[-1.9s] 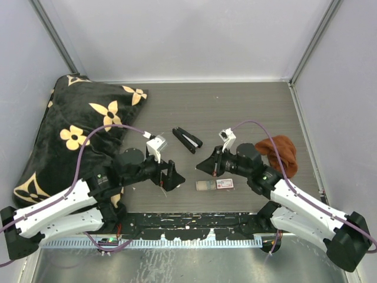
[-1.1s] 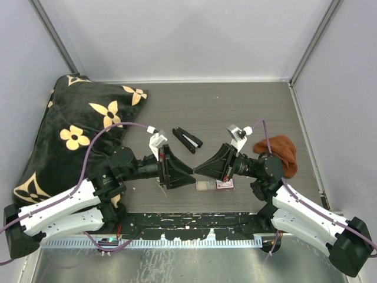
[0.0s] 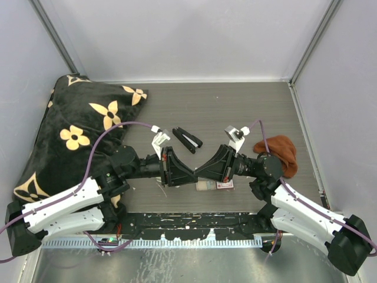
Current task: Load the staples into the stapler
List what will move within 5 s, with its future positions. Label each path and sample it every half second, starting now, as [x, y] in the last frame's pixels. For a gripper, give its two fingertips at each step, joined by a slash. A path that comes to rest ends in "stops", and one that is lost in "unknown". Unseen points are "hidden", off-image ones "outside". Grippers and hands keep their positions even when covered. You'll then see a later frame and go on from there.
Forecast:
small strip of staples: [196, 171] [187, 172] hidden hidden hidden hidden hidden hidden hidden hidden hidden
robot's left gripper: [198, 176]/[198, 178] [189, 173]/[190, 175] [184, 182]/[185, 185] [192, 203]/[192, 206] [192, 200]/[191, 204] [190, 198]/[190, 201] [190, 198]/[190, 202] [190, 198]/[190, 202] [190, 198]/[190, 202] [190, 199]/[190, 202] [189, 187]/[188, 208]
robot's right gripper: [195, 173]/[194, 172] [195, 176]/[194, 171] [199, 174]/[202, 168] [209, 191]/[209, 178] [203, 197]/[202, 184] [193, 203]/[193, 187] [193, 199]/[194, 185] [192, 201]/[192, 189] [191, 201]/[190, 194] [190, 200]/[190, 195] [191, 197]/[191, 194]

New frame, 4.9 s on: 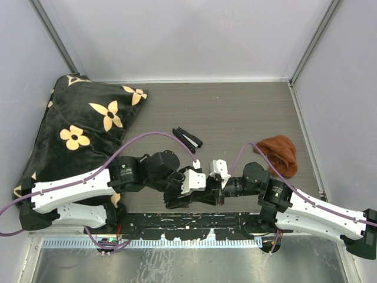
small strip of staples: hidden hidden hidden hidden hidden hidden [194, 183] [191, 183] [185, 183] [180, 181] [183, 179]
robot's left gripper: [189, 189]/[189, 207] [169, 170]/[180, 192] [161, 174]/[181, 183] [165, 172]/[184, 181] [165, 170]/[184, 180] [164, 172]/[179, 179] [162, 173]/[168, 175] [158, 172]/[163, 173] [165, 175]/[167, 176] [157, 171]/[176, 180] [155, 171]/[173, 181]
robot's right gripper: [190, 198]/[190, 194] [194, 189]/[195, 186] [197, 184]/[199, 181] [199, 181]/[201, 179] [200, 180]/[202, 178] [200, 180]/[202, 178] [198, 181]/[200, 179] [189, 185]/[191, 182] [183, 185]/[185, 182] [180, 182]/[181, 180] [185, 180]/[186, 177]

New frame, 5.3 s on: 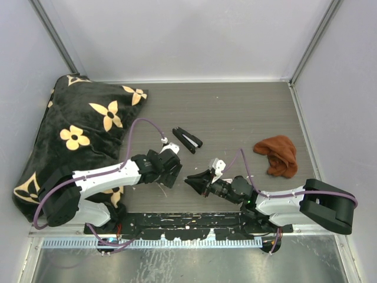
beige and white stapler: hidden [153, 175] [149, 172] [148, 171] [156, 175] [161, 178] [161, 179] stops
small strip of staples: [185, 178] [185, 178] [185, 178] [186, 178] [185, 180] [179, 182] [173, 181] [168, 179] stops
robot's left gripper: [150, 170]/[169, 179] [145, 167]/[162, 173] [147, 168]/[155, 171] [144, 167]/[149, 169] [152, 168]/[156, 169] [156, 169]/[160, 170] stops
robot's right gripper: [185, 179]/[187, 177] [185, 179]/[187, 177] [185, 179]/[187, 176] [186, 179]/[188, 176] [186, 181]/[187, 179] [179, 183]/[180, 180] [169, 181]/[171, 179] [167, 179]/[168, 176] stops

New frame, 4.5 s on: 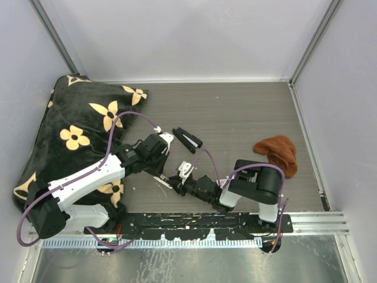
robot's right gripper: [166, 180]/[168, 178] [166, 180]/[167, 178] [165, 181]/[168, 177] [166, 178]/[172, 170] [175, 171]/[182, 168] [170, 177]/[177, 176] [168, 180]/[173, 179] stops

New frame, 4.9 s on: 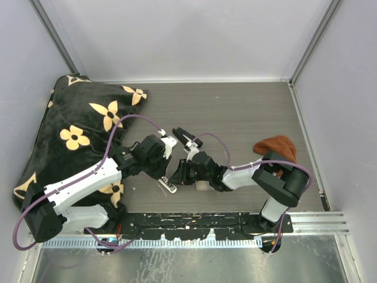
robot's right gripper: [169, 181]/[171, 181] [172, 174]/[174, 173] [173, 184]/[176, 182] [173, 184]/[175, 182] [171, 187]/[174, 184] stops

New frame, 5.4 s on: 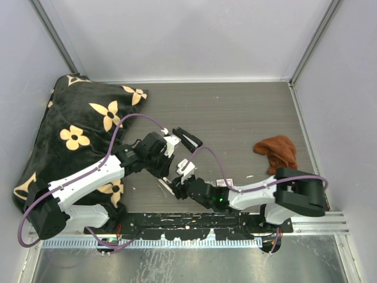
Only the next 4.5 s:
robot's left gripper: [164, 171]/[168, 174] [166, 172]/[169, 175] [171, 179]/[175, 183] [170, 183]/[185, 198] [138, 165]/[158, 167] [138, 170]/[155, 165] [144, 173]/[160, 169] [155, 181]/[167, 175] [165, 184]/[173, 179] [169, 185]/[174, 183]
robot's right gripper: [169, 184]/[176, 178] [183, 183]/[191, 178] [193, 180]/[202, 175] [200, 177]/[210, 173] [181, 180]/[194, 172] [163, 189]/[174, 180] [166, 188]/[172, 183] [175, 190]/[180, 185] [172, 190]/[177, 184] [172, 191]/[177, 186]

